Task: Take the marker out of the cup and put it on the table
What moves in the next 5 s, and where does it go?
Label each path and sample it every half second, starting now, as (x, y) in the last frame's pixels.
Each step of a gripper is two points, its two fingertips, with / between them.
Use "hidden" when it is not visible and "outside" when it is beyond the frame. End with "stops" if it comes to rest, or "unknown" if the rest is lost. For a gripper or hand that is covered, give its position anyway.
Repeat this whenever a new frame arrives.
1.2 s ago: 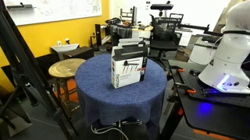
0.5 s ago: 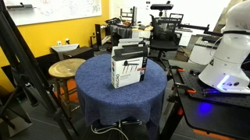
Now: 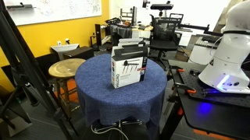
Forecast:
gripper: (144, 6)/(144, 7) (137, 20)/(135, 22) (129, 33)/(125, 36) (125, 41)/(118, 44) (125, 45)/(116, 48) (123, 49)/(117, 51) (122, 50)/(115, 52) (118, 51)/(116, 51) (117, 51)/(115, 51) (116, 48)/(114, 49) (115, 41)/(114, 41)

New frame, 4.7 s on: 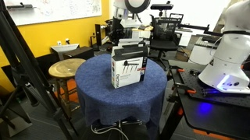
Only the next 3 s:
blue-capped marker: hidden (116, 45) (118, 35) (120, 40) (122, 44) hidden hidden
gripper: (116, 46)/(114, 47) (115, 37)/(114, 37) (117, 27)/(116, 27) (122, 26)/(120, 26) (125, 34)/(123, 34) (126, 39)/(123, 39) (127, 37)/(120, 40)

